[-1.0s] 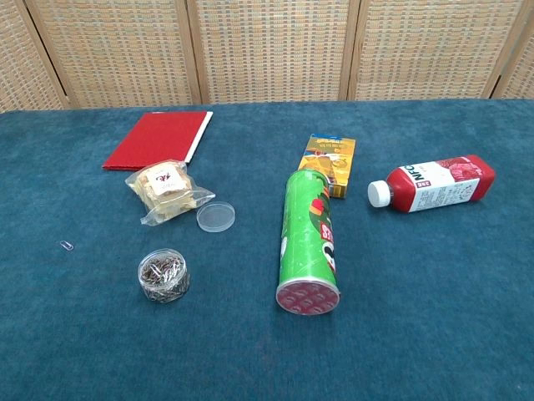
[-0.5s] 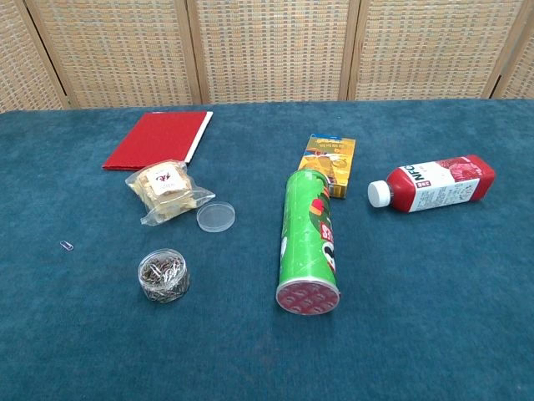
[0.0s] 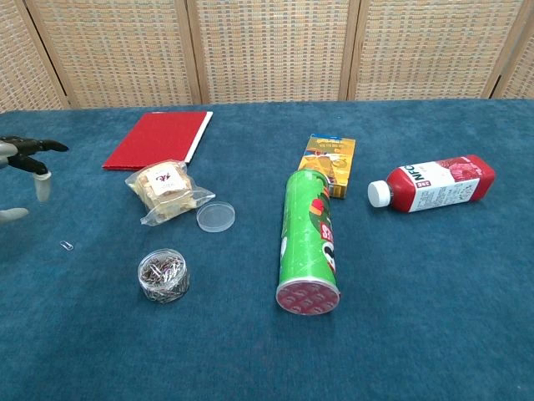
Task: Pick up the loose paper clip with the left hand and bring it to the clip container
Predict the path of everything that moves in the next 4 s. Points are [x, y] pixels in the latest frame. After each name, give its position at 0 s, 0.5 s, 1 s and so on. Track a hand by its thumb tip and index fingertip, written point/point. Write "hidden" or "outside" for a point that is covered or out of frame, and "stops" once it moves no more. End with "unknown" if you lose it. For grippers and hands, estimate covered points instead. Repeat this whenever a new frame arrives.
small metal paper clip: [67, 246] [67, 246] [67, 246] [67, 246] [63, 246] [71, 230] [114, 216] [136, 246] [144, 250]
left robot hand: [26, 212]/[43, 199] [55, 236]/[70, 225] [58, 247]/[72, 237] [60, 250]/[72, 241] [62, 249]/[68, 243] [74, 231]/[75, 229] [117, 218]/[119, 214] [138, 248]/[141, 244] [146, 253]/[150, 249]

